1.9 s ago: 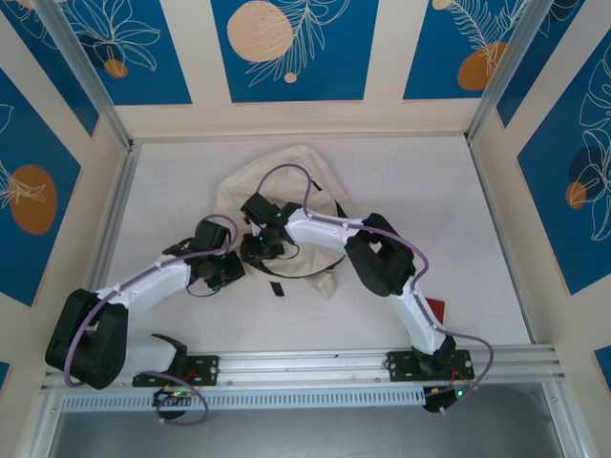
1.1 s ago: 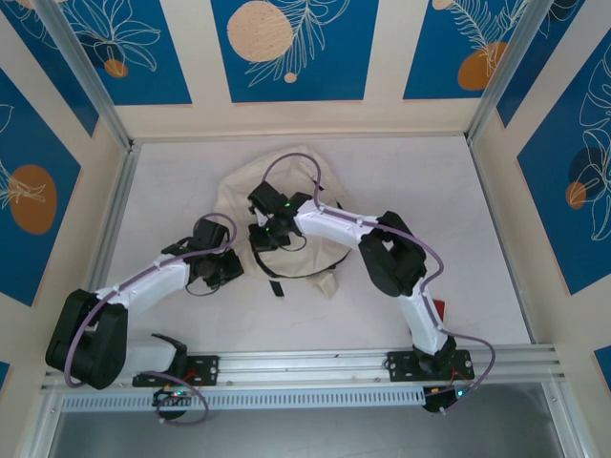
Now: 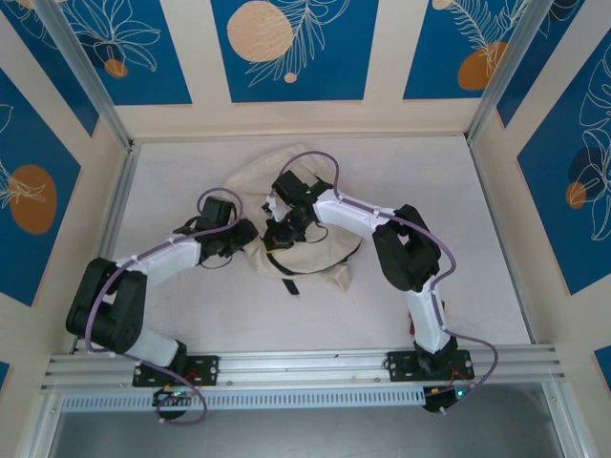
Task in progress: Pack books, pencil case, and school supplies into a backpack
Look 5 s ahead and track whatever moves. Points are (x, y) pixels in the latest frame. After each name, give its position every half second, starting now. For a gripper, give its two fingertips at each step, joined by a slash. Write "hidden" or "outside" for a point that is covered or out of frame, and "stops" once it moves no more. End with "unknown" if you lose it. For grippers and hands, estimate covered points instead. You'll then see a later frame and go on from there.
cream backpack: (291, 213) (291, 213) (291, 213) (292, 212) (290, 212) (288, 213) (287, 213) (284, 211) (281, 210) (276, 211) (275, 211)
robot's left gripper: (240, 236)/(253, 226) (245, 236)/(254, 229) (247, 237)/(254, 231) (248, 236)/(255, 230) (249, 241)/(260, 231) (260, 242)/(263, 239) (259, 240)/(259, 239) (254, 236)/(254, 236) (243, 227)/(245, 226) (222, 236)/(235, 225) (237, 243)/(243, 235)
robot's right gripper: (271, 245)/(272, 245) (272, 251)/(273, 251) (282, 262)/(283, 262) (296, 266)/(297, 266) (268, 260)/(268, 260) (270, 263)/(270, 263) (292, 266)/(293, 266) (308, 260)/(308, 260) (293, 254)/(294, 254) (259, 252)/(260, 251) (256, 252)/(257, 252)

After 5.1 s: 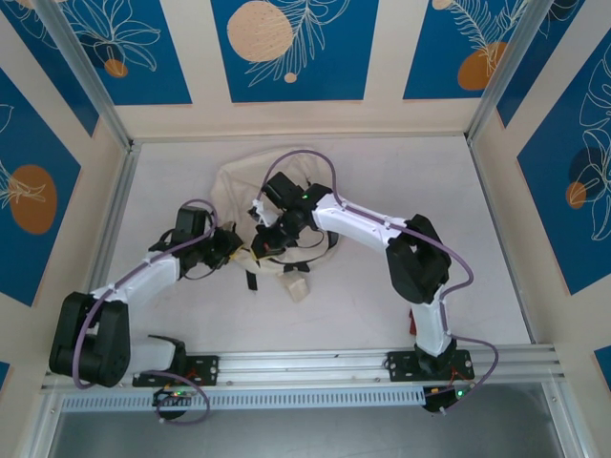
cream backpack: (275, 211) (274, 212) (273, 212) (268, 211) (262, 211) (255, 210) (255, 210) (255, 210) (253, 209) (250, 209) (247, 208)
robot's left gripper: (239, 242)/(242, 238) (240, 243)/(241, 242) (236, 241)/(236, 240) (226, 237)/(226, 237) (186, 240)/(200, 228) (206, 245)/(219, 225) (215, 238)/(219, 232) (214, 240)/(215, 239) (211, 239)/(212, 238) (199, 245)/(206, 236) (204, 260)/(214, 243)
robot's right gripper: (258, 252)/(258, 252) (286, 255)/(287, 255) (303, 245)/(304, 245) (322, 243)/(322, 243) (258, 253)/(259, 253) (234, 245)/(234, 245) (240, 250)/(241, 250) (283, 250)/(283, 249) (302, 236)/(303, 236) (285, 242)/(285, 242) (248, 248)/(249, 248)

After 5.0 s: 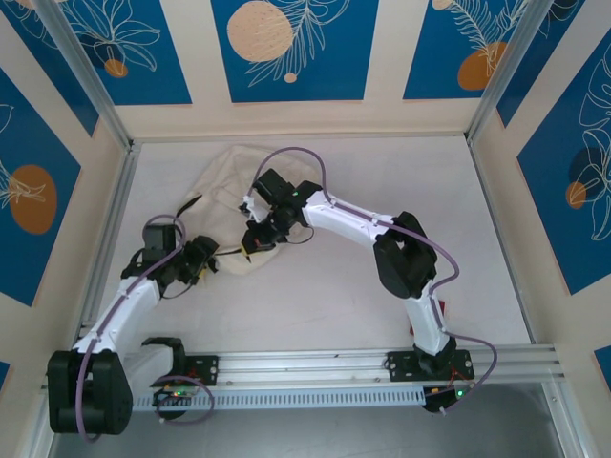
cream backpack: (247, 208) (247, 208) (247, 208) (247, 208) (248, 208) (249, 209) (256, 212) (282, 223) (297, 227) stops
robot's left gripper: (204, 260)/(214, 243) (209, 248)/(212, 244) (210, 247)/(211, 246) (211, 247)/(212, 245) (210, 246)/(211, 245) (210, 247)/(211, 246) (203, 247)/(217, 234) (196, 235)/(216, 222) (249, 231)/(263, 227) (276, 239)/(282, 237) (268, 248)/(274, 246)
robot's right gripper: (248, 248)/(248, 248) (246, 256)/(246, 256) (279, 238)/(280, 238) (288, 228)/(288, 228) (287, 227)/(288, 227) (290, 225)/(291, 225) (312, 225)/(312, 225) (365, 232)/(366, 232) (341, 215)/(358, 219) (321, 231)/(336, 233) (313, 246)/(327, 248)

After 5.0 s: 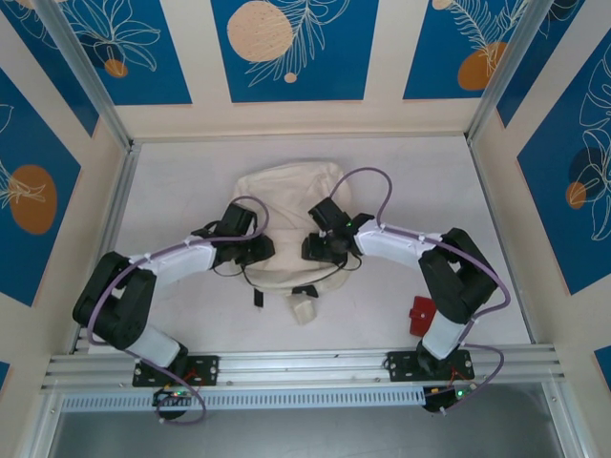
robot's left gripper: (268, 248)/(274, 246) (264, 223)/(282, 221) (318, 215)/(338, 217) (326, 211)/(339, 213) (331, 210)/(340, 210) (332, 209)/(332, 209) (332, 203)/(333, 203) (330, 208)/(330, 208) (320, 207)/(320, 207) (269, 209)/(269, 209) (234, 220)/(234, 220)
robot's right gripper: (313, 247)/(327, 249) (333, 211)/(354, 218) (372, 209)/(391, 224) (378, 209)/(395, 225) (376, 209)/(392, 226) (373, 210)/(390, 226) (354, 211)/(368, 225) (340, 210)/(348, 218) (343, 215)/(344, 215) (352, 215)/(352, 215) (331, 211)/(331, 212)

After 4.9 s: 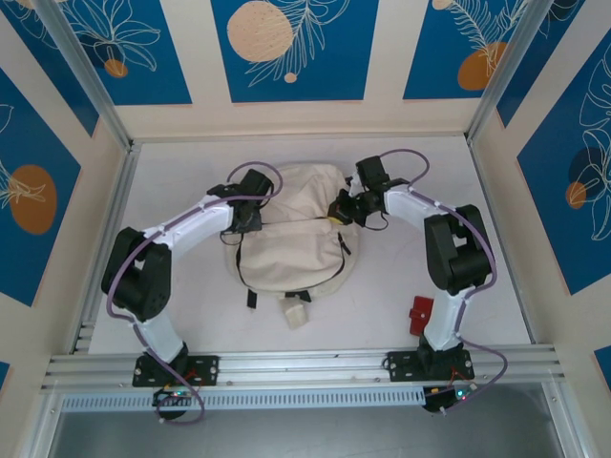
red wallet: (427, 316) (427, 316) (427, 316) (427, 316) (423, 316) (402, 292) (386, 274) (383, 274) (378, 265) (360, 229) (326, 217)
robot's left gripper: (242, 218)/(242, 218) (217, 219)/(236, 216) (198, 213)/(234, 207) (202, 219)/(238, 212) (208, 222)/(243, 215) (208, 220)/(243, 213) (209, 220)/(244, 213) (211, 221)/(246, 214) (216, 221)/(250, 214) (259, 212)/(286, 206) (304, 211)/(321, 202)
robot's right gripper: (335, 213)/(336, 214) (328, 199)/(343, 206) (384, 237)/(410, 249) (415, 279)/(437, 298) (411, 287)/(430, 305) (382, 264)/(401, 278) (394, 240)/(413, 253) (400, 265)/(411, 273) (401, 267)/(403, 268) (387, 224)/(387, 224) (343, 210)/(343, 210)

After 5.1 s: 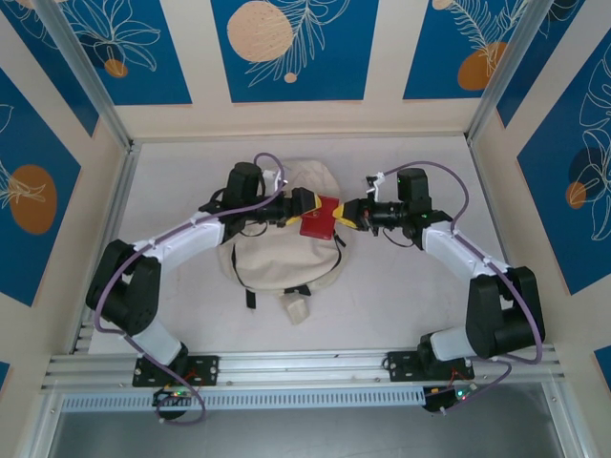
red wallet: (319, 217) (319, 211) (319, 206) (337, 207) (343, 208) (342, 210) (325, 226) (302, 238) (297, 235) (296, 220) (290, 218)
robot's left gripper: (308, 209)/(323, 201) (319, 198)/(320, 197) (316, 196)/(320, 193) (268, 204)/(292, 202) (275, 210)/(295, 205) (286, 205)/(288, 205) (284, 198)/(284, 198) stops
robot's right gripper: (339, 208)/(340, 209) (329, 202)/(333, 210) (326, 203)/(326, 204) (349, 203)/(350, 204) (352, 208)/(353, 209) (352, 208)/(353, 209) (332, 228)/(333, 229) (308, 235)/(309, 236) (303, 233)/(304, 234) (303, 216)/(303, 217) (297, 206)/(300, 210)

